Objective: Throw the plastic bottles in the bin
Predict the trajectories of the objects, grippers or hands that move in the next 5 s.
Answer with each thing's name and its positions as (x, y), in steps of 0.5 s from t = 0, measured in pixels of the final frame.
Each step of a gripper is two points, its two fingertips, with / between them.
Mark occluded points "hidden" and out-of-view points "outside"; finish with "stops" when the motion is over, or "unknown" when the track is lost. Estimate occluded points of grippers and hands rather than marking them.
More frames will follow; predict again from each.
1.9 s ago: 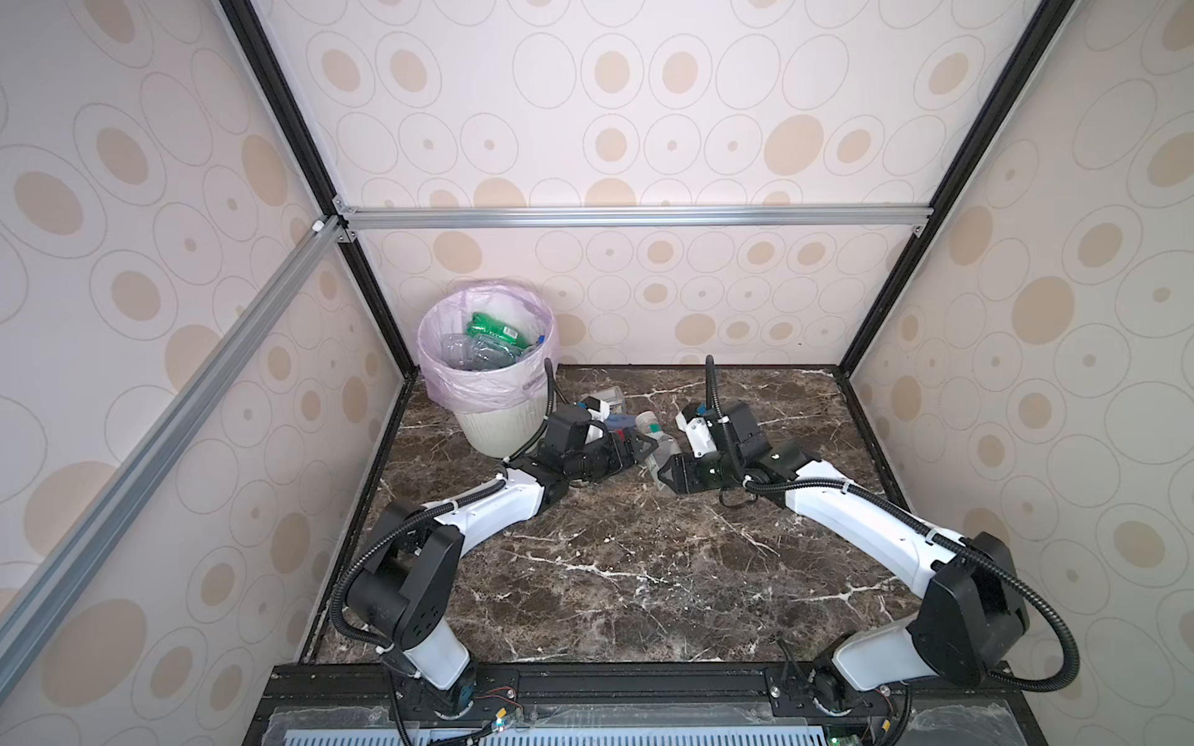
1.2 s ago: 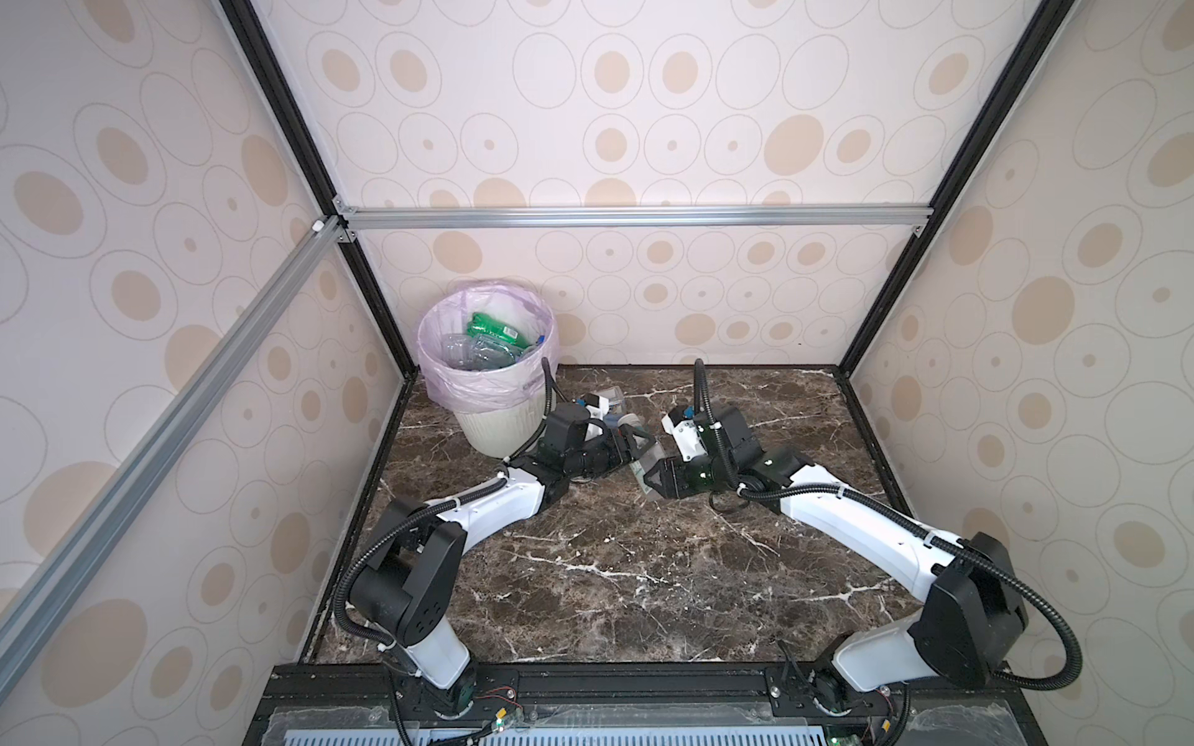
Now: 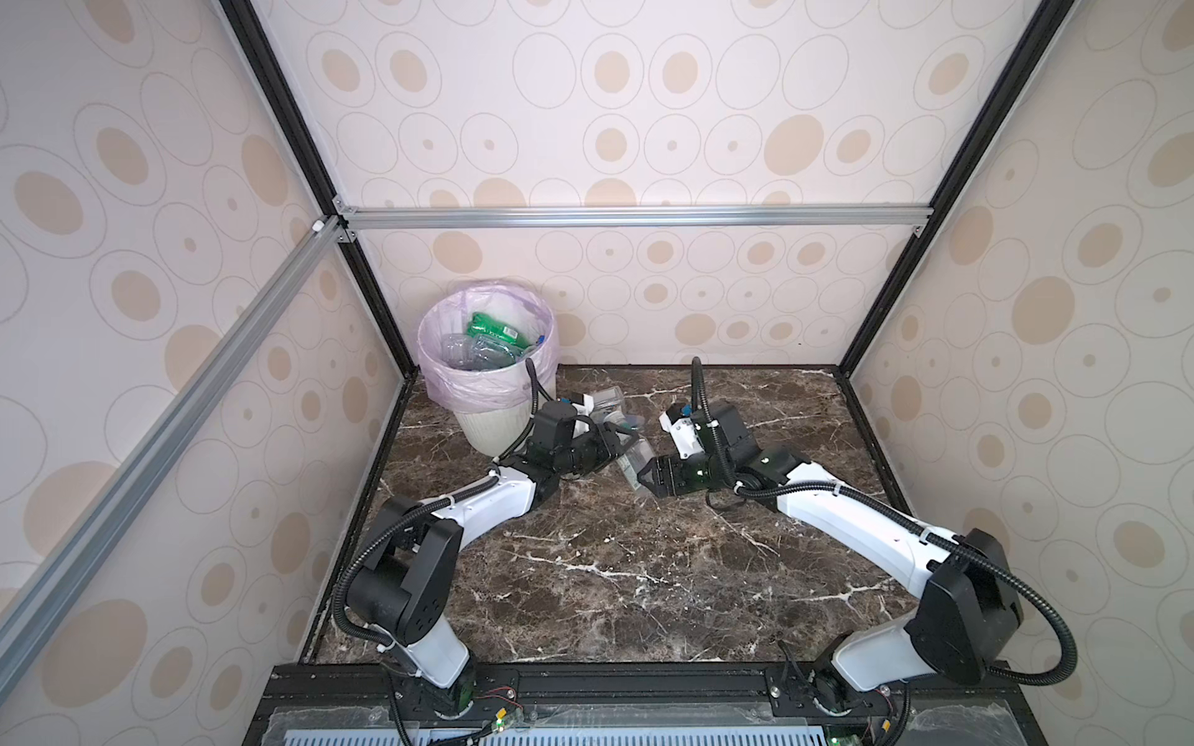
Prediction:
clear bottle with white label: (631, 453) (623, 444) (592, 377) (522, 303) (493, 272) (502, 330) stops
left gripper: (638, 436)/(625, 427) (631, 425)/(614, 416) (592, 358)/(573, 351) (518, 281)/(502, 278) (487, 249)/(469, 249) (494, 263)/(455, 263) (512, 272)/(470, 275) (566, 335)/(531, 332) (612, 429)/(586, 424) (610, 468)/(585, 461) (603, 475)/(576, 467)
right gripper: (638, 479)/(651, 461) (653, 476)/(636, 449) (649, 441)/(628, 411) (617, 423)/(591, 392) (613, 424)/(586, 392) (608, 433)/(584, 399) (613, 437)/(591, 405) (626, 439)/(610, 410) (645, 428)/(640, 403) (633, 422)/(629, 402) (621, 426)/(618, 405)

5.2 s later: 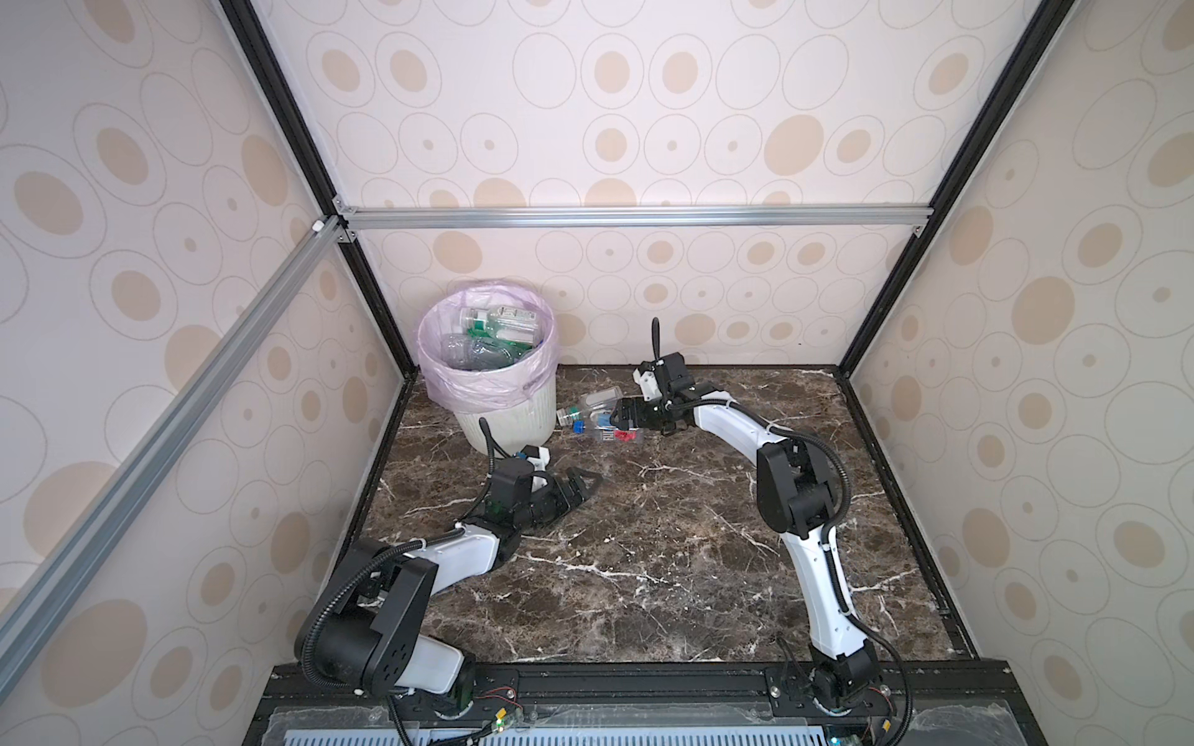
blue-capped bottle with red and blue label: (608, 425) (604, 429) (599, 433) (597, 435) (595, 436) (593, 439) (591, 442) (589, 446) (585, 437) (580, 425) (578, 421)
left gripper: (601, 477)/(573, 470) (593, 475)/(566, 469) (584, 476)/(558, 468) (578, 478)/(551, 468) (571, 479)/(545, 468) (568, 479)/(540, 470) (565, 479)/(537, 472) (565, 471)/(538, 461) (568, 449)/(541, 441) (577, 424)/(553, 419) (586, 416)/(566, 411)
right gripper: (616, 427)/(614, 407) (611, 438)/(608, 416) (604, 440)/(601, 418) (597, 455)/(593, 433) (591, 468)/(588, 446) (591, 470)/(594, 450) (593, 476)/(603, 457) (594, 477)/(606, 459) (590, 469)/(605, 452) (585, 460)/(602, 442) (584, 459)/(602, 440)

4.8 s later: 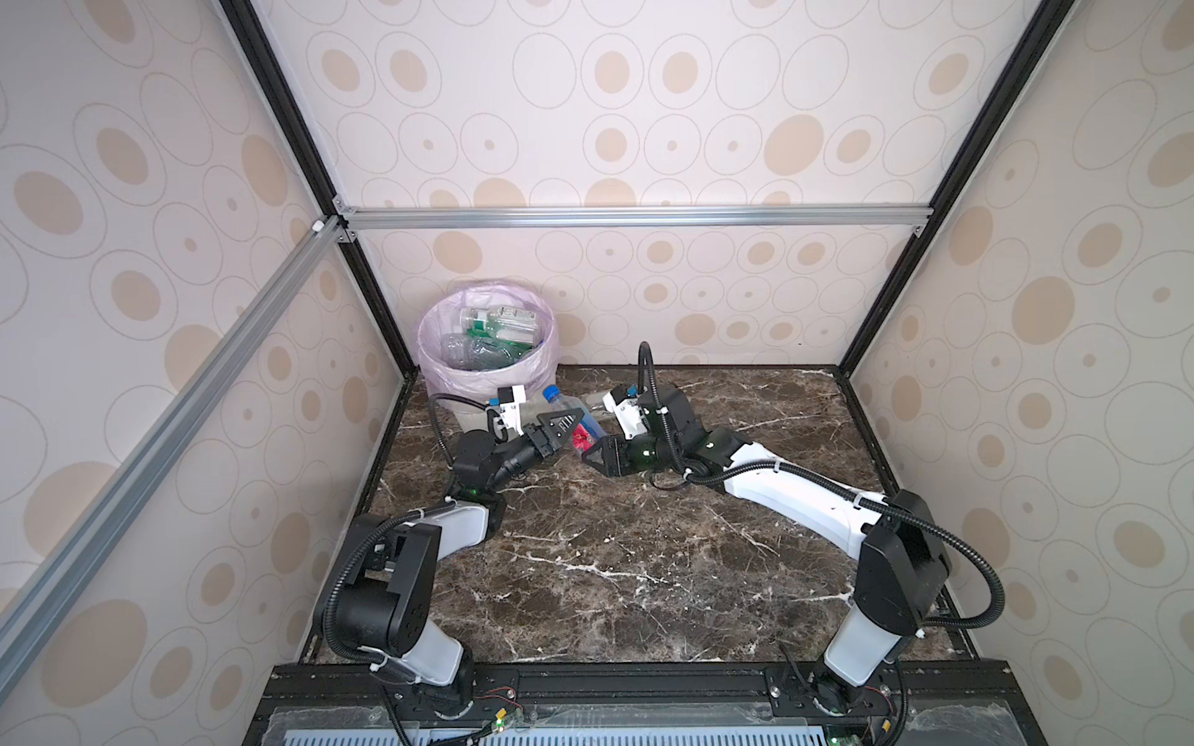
blue-capped bottle with red and blue label: (578, 423) (578, 419) (577, 416) (562, 394) (523, 331) (486, 257) (492, 330) (489, 343) (486, 350) stops
left gripper: (582, 416)/(562, 412) (590, 416)/(569, 410) (588, 414)/(569, 407) (571, 393)/(555, 387) (532, 330)/(516, 328) (495, 253)/(478, 251) (494, 269)/(457, 271) (526, 318)/(496, 311) (560, 369)/(540, 353) (577, 400)/(558, 384) (587, 423)/(566, 412)
right gripper: (584, 459)/(601, 440) (584, 460)/(603, 441) (587, 465)/(609, 444) (597, 456)/(611, 438) (600, 420)/(589, 395) (597, 416)/(584, 392) (595, 421)/(582, 397) (605, 414)/(596, 391) (615, 407)/(610, 384) (612, 406)/(608, 385) (604, 408)/(601, 389)

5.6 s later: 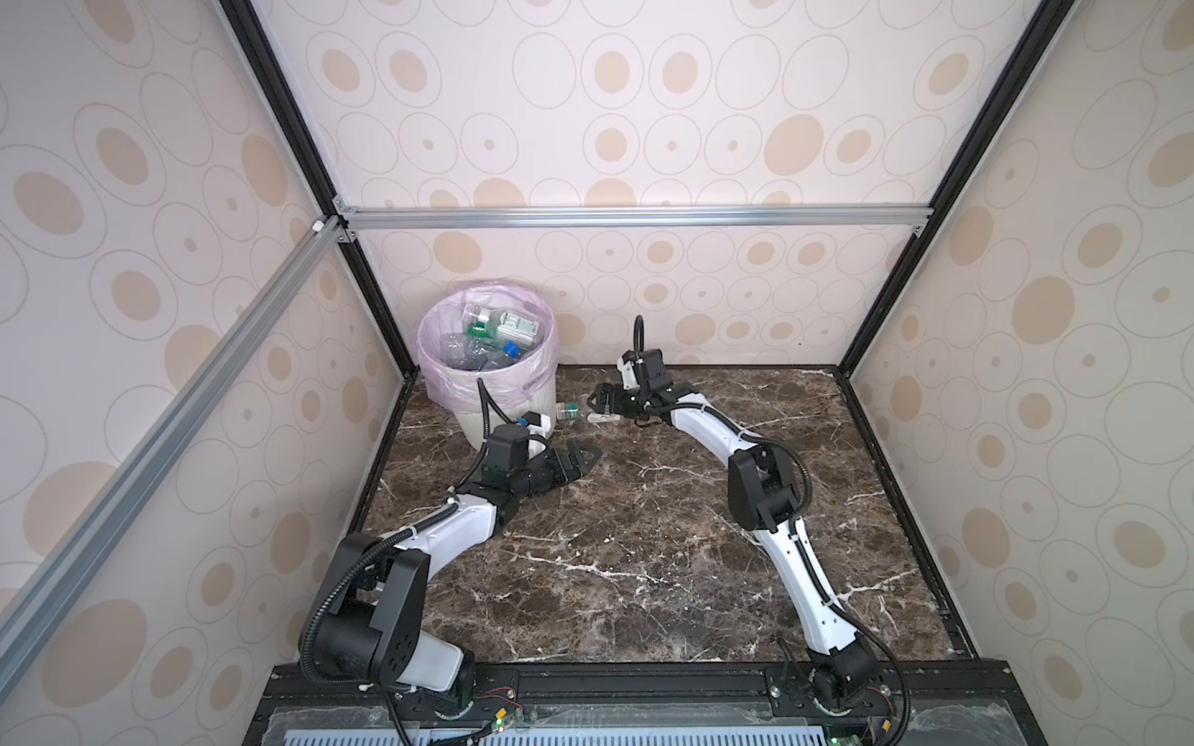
clear bottle with green neck ring: (593, 408) (596, 411) (595, 416) (587, 451) (586, 464) (587, 465) (588, 466) (588, 465) (590, 463) (594, 461) (569, 417)
left gripper: (601, 453)/(576, 448) (596, 458)/(572, 452) (587, 465)/(564, 459) (579, 467)/(556, 458) (592, 465)/(563, 462) (609, 463)/(575, 468) (624, 457)/(584, 469) (626, 445)/(582, 470) (616, 445)/(577, 480) (615, 451)/(582, 482) (597, 413)/(564, 424)
right gripper: (593, 410)/(591, 394) (591, 402)/(589, 382) (590, 399)/(588, 380) (582, 436)/(580, 419) (606, 444)/(609, 427) (638, 442)/(648, 425) (659, 441)/(675, 425) (668, 442)/(687, 428) (678, 441)/(699, 428) stops

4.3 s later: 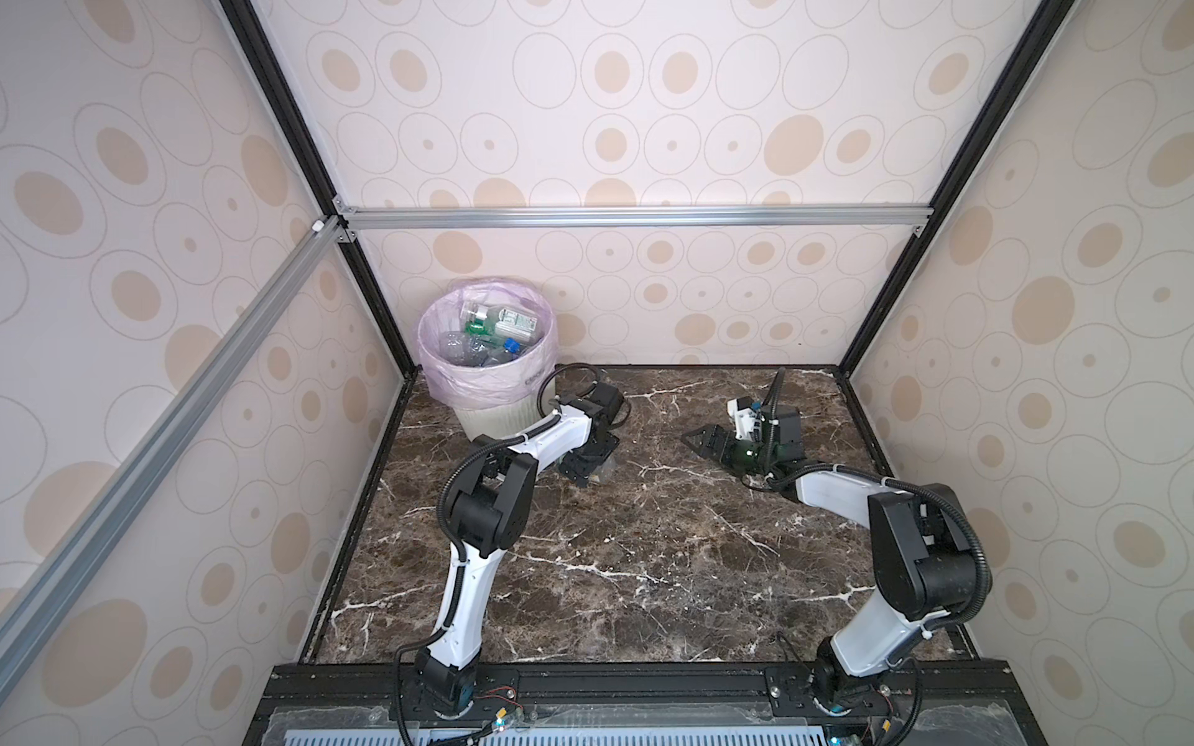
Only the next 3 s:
clear bottle with green neck ring: (591, 463) (597, 459) (526, 354) (483, 306) (460, 326) stops
left gripper: (612, 451)/(580, 485) (619, 451)/(586, 477) (563, 356)/(532, 344) (524, 338)/(497, 305) (492, 414)/(470, 383) (490, 456)/(475, 428) (497, 490)/(487, 463)
right gripper: (683, 438)/(703, 427) (685, 438)/(705, 425) (687, 435)/(709, 422) (701, 437)/(719, 422) (737, 447)/(745, 428) (748, 468)/(753, 448) (754, 491)/(758, 472)

